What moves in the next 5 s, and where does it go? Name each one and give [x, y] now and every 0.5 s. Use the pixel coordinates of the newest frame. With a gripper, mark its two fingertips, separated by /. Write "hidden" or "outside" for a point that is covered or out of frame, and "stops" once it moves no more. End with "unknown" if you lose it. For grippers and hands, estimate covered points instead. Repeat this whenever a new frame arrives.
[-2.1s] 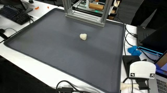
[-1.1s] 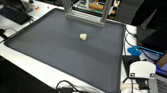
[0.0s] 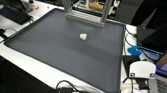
wooden dough roller: [96, 5] [96, 5] [96, 5] [96, 5] [96, 5] [96, 5] [96, 5] [96, 4] [95, 7] [95, 14] [91, 21]

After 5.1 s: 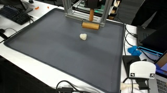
wooden dough roller: [91, 22] [86, 25] [84, 27] [83, 30] [82, 32] [82, 32] [82, 31] [83, 29] [83, 29] [83, 30] [82, 31]
black robot gripper: [89, 7]/[96, 8] [85, 12]/[91, 13] [82, 15]/[88, 16] [82, 18]/[88, 19] [81, 20]/[87, 21] [80, 21]/[86, 22] [81, 19]/[87, 21] stops

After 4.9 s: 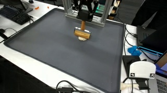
wooden dough roller: [82, 31] [83, 32] [82, 34] [84, 31] [85, 29] [85, 30] [85, 32] [85, 34] [84, 34] [85, 32] [85, 31]
black robot gripper: [81, 19]/[87, 20] [81, 21]/[87, 22] [81, 22]/[87, 24] [82, 21]/[88, 22] [84, 19]/[90, 20] [83, 18]/[89, 20] [83, 21]/[89, 22] [83, 22]/[89, 23] [83, 23]/[89, 24] [83, 21]/[89, 22] [84, 20]/[90, 21]

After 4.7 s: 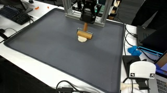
wooden dough roller: [85, 32] [85, 30] [85, 29] [85, 28] [84, 26] [83, 23] [83, 18] [86, 8] [89, 2] [91, 2] [93, 2]
black robot gripper: [83, 21]/[89, 22] [84, 20]/[90, 21] [84, 19]/[90, 20] [84, 18]/[90, 19] [83, 14]/[89, 15] [82, 9]/[89, 11] [82, 6]/[88, 7] outside outside outside outside

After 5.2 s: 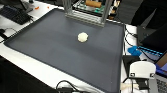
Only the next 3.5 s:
wooden dough roller: [93, 3] [95, 3] [96, 3] [97, 4] stops

